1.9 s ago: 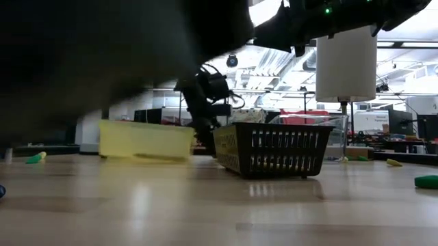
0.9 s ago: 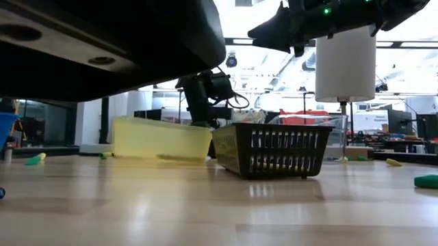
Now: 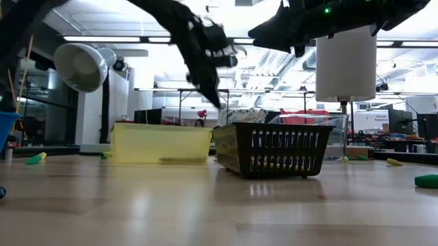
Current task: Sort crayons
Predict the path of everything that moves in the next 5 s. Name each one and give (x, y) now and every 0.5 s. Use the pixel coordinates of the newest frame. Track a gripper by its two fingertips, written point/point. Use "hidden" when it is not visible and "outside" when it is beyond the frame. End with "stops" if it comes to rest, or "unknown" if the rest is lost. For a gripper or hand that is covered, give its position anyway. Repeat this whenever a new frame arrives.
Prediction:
dark crayon: (223, 105) (208, 33) hidden hidden hidden hidden hidden hidden hidden hidden hidden
robot's left gripper: (218, 108)/(218, 108) (192, 48)/(192, 48) (164, 34)/(164, 34) outside outside outside outside (121, 49)/(112, 48) (174, 97)/(174, 97) (178, 130)/(178, 130) (194, 125)/(194, 125)

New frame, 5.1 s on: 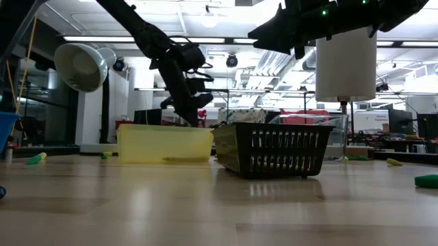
yellow plastic bin: (166, 143) (166, 143) (169, 143) (172, 144) (173, 144) (173, 144) (173, 144) (170, 144) (161, 144) (154, 144) (154, 144)
brownish crayon: (185, 159) (185, 159) (186, 159) (187, 158) (187, 158) (187, 158) (187, 158) (182, 158) (169, 158) (159, 159) (159, 159)
robot's left gripper: (197, 125)/(197, 125) (177, 127)/(177, 127) (181, 137)/(181, 137) (206, 139)/(206, 139) (191, 121)/(191, 121) (155, 128)/(155, 128) (135, 121)/(135, 121) (147, 120)/(147, 120) (138, 133)/(138, 133) (129, 126)/(129, 126) (170, 79)/(170, 79)

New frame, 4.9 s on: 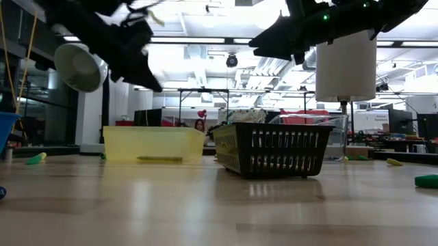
dark crayon: hidden hidden hidden hidden hidden hidden hidden hidden hidden (413, 102) (348, 82)
robot's left gripper: (163, 90)/(163, 90) (178, 51)/(178, 51) (179, 48)/(179, 47) (179, 51)/(179, 45) (177, 52)/(180, 46) (177, 53)/(180, 46) (176, 58)/(179, 51) (175, 60)/(178, 54) (175, 60)/(178, 54) (176, 57)/(179, 50) (176, 57)/(179, 50)
robot's right gripper: (250, 45)/(254, 53) (252, 25)/(254, 34) outside/(271, 10) (386, 52)/(389, 71) outside outside outside outside outside (381, 120)/(381, 120) (284, 63)/(284, 63)

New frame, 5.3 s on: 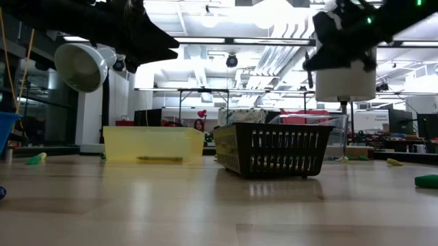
dark crayon: (309, 70) (307, 91) (305, 114) hidden hidden hidden hidden hidden hidden hidden hidden
robot's left gripper: (178, 54)/(179, 46) (181, 43)/(183, 34) (180, 49)/(182, 42) (180, 49)/(182, 41) (176, 63)/(179, 55) (178, 57)/(180, 50) (182, 28)/(180, 15) outside (91, 80)/(56, 72) (47, 165)/outside (27, 169)/outside
robot's right gripper: (307, 68)/(307, 68) (306, 88)/(306, 88) (300, 110)/(301, 110) (291, 103)/(300, 106) (268, 36)/(272, 46) (269, 31)/(272, 43) (269, 28)/(271, 40) (270, 21)/(271, 34) stops

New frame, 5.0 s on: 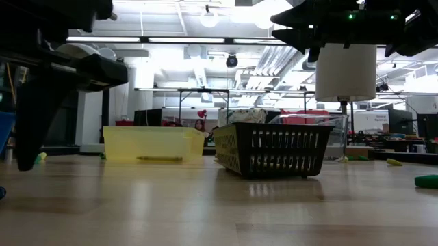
blue crayon: (1, 192) (1, 192) (5, 185) (18, 181) (18, 181) (37, 180) (115, 129) (194, 51) (213, 42) (217, 35) (218, 35)
green Crayola crayon: hidden hidden (3, 195) (19, 187) stops
robot's left gripper: (27, 169)/outside (39, 169)/outside (27, 188)/outside (45, 187)/outside (66, 161)/(18, 166) (53, 183)/(9, 192) (116, 127)/(116, 127) (191, 66)/(191, 66) (216, 52)/(216, 52) (219, 41)/(219, 41) (219, 39)/(219, 39)
robot's right gripper: (270, 19)/(272, 33) (270, 20)/(271, 34) (269, 23)/(271, 37) (269, 25)/(271, 39) (269, 27)/(271, 40) (269, 27)/(271, 40) (269, 28)/(271, 40) (269, 21)/(269, 34) (235, 37)/(237, 47) (215, 30)/(217, 42) (215, 28)/(216, 34)

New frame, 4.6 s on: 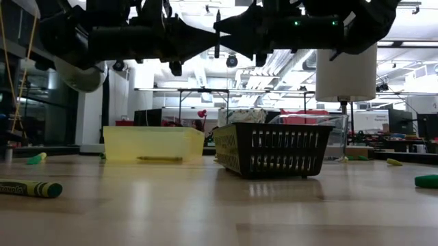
blue crayon: (218, 33) (218, 36) (220, 35) (223, 34) (225, 36) (228, 41) (228, 42) (242, 52) (276, 90) (303, 129) hidden
robot's left gripper: (219, 39)/(219, 39) (219, 40)/(219, 40) (219, 41)/(219, 40) (219, 41)/(219, 41) (230, 46)/(230, 46) (229, 46)/(229, 46) (229, 46)/(229, 45) (216, 67)/(218, 61) (193, 66)/(196, 61) (190, 71)/(193, 66) (190, 71)/(193, 66)
robot's right gripper: (214, 27)/(217, 40) (215, 29)/(216, 33) (215, 30)/(215, 31) (215, 26)/(215, 33) (215, 27)/(215, 35) (215, 28)/(215, 35) (215, 33)/(215, 33) (223, 40)/(223, 40) (280, 87)/(280, 87) (295, 124)/(296, 124) (289, 121)/(299, 122)

